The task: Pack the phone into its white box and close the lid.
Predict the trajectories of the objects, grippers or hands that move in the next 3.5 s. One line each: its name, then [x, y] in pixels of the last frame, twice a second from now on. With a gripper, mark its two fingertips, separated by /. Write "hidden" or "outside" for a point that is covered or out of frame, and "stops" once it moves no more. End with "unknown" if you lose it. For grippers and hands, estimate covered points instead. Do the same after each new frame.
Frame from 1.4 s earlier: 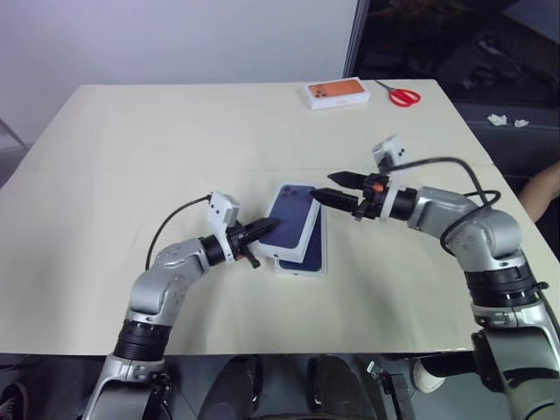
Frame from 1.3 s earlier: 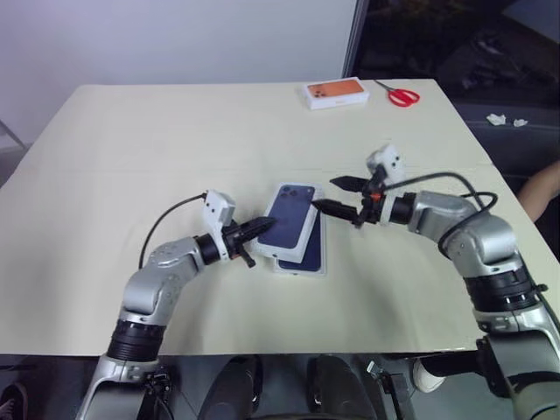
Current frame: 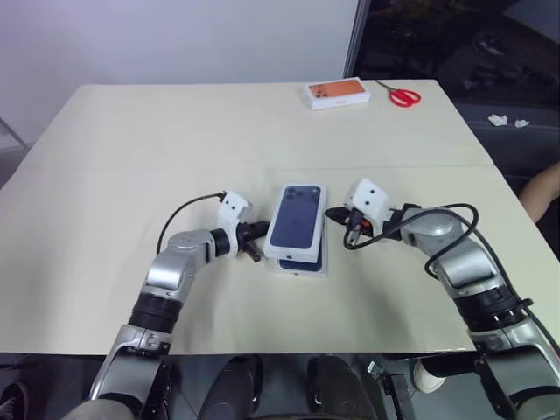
white box lid with blue phone picture: [296, 221] [303, 227] [304, 232] [303, 235] stops
left gripper: [274, 224]/[270, 229] [278, 230]/[275, 235] [278, 236]/[276, 240] [278, 231]/[276, 236] [283, 216]/[280, 220] [296, 228]/[293, 234] [298, 205]/[296, 210] [292, 211]/[295, 217]
right gripper: [324, 213]/[326, 211] [328, 223]/[329, 221] [329, 235]/[330, 232] [326, 230]/[327, 227] [319, 212]/[320, 209] [308, 242]/[309, 239] [307, 199]/[309, 195] [308, 216]/[312, 208]

